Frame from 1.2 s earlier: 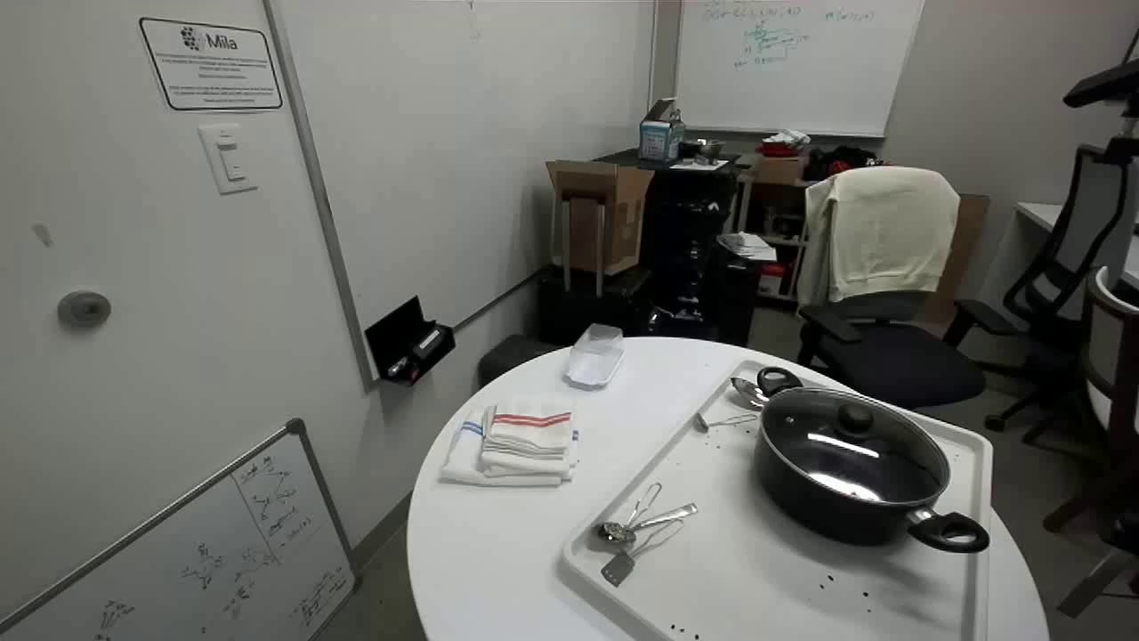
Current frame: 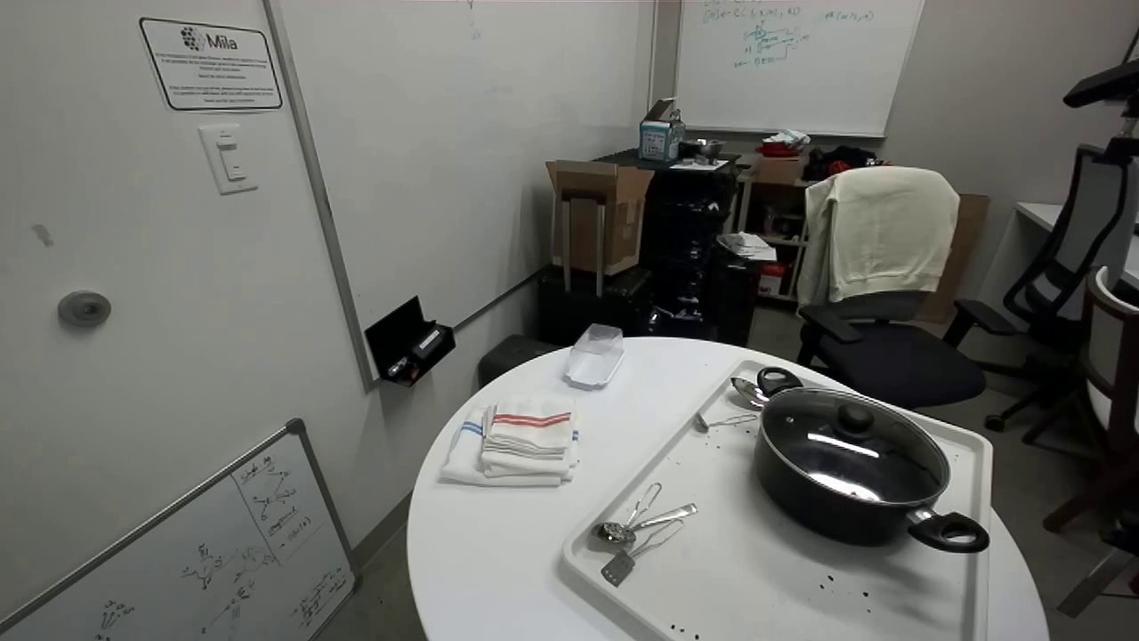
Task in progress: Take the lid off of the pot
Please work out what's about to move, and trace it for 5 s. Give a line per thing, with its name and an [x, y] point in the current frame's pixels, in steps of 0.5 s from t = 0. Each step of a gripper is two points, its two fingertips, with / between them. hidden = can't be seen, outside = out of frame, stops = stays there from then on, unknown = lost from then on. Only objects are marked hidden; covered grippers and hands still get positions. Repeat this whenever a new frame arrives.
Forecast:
gripper: outside [1107, 222]/[1093, 217] [1009, 285]/[980, 290] [943, 330]/[911, 344] [899, 359]/[865, 377] [879, 377]/[844, 395] [876, 390]/[841, 409] [874, 400]/[840, 420] [861, 410]/[843, 421] [861, 410]/[843, 421] [859, 399]/[840, 409]

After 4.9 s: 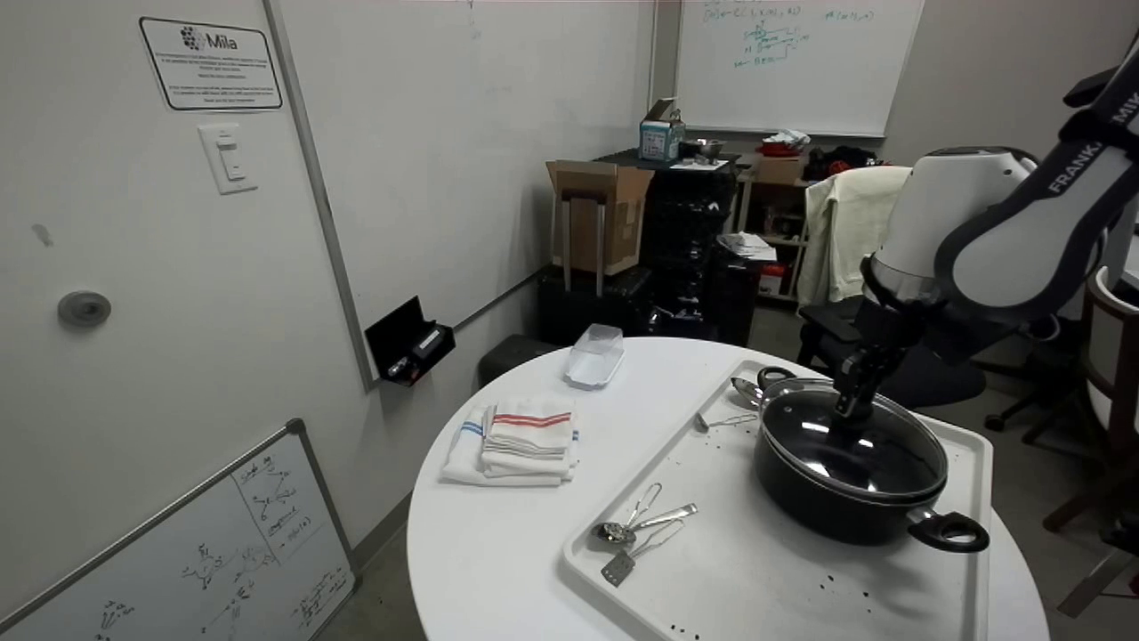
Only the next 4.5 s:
glass pot lid with black knob: [852, 436] [850, 435] [843, 468] [832, 514] [811, 543] [789, 566] [779, 582] [778, 590] stops
gripper: [860, 402]/[841, 412] [856, 396]/[839, 406] [843, 424]/[830, 440] [828, 462]/[824, 490] [807, 493]/[807, 526] [788, 521]/[787, 554] [775, 543]/[776, 576] [776, 554]/[778, 588] [776, 539]/[777, 585] [785, 517]/[790, 578]

